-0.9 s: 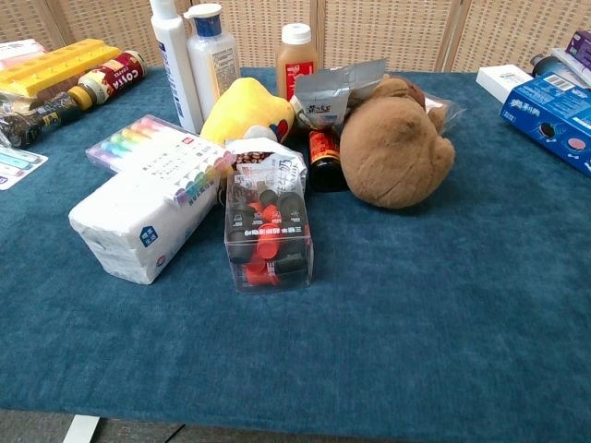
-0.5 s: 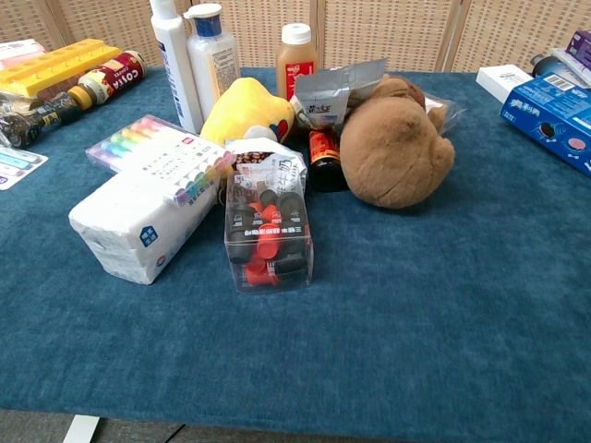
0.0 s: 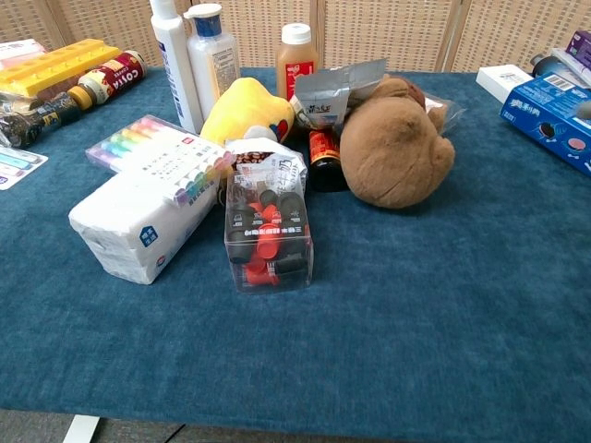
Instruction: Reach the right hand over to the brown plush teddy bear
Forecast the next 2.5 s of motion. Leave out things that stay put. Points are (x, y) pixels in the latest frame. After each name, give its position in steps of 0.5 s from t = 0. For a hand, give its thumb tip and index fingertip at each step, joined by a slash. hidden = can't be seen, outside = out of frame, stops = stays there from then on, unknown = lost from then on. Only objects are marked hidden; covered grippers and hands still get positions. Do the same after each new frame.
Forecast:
right robot hand: (577, 111)/(589, 32) (457, 108)/(463, 22) (366, 108)/(370, 21) (331, 112)/(341, 27) (319, 117)/(330, 44) (319, 121)/(326, 70)

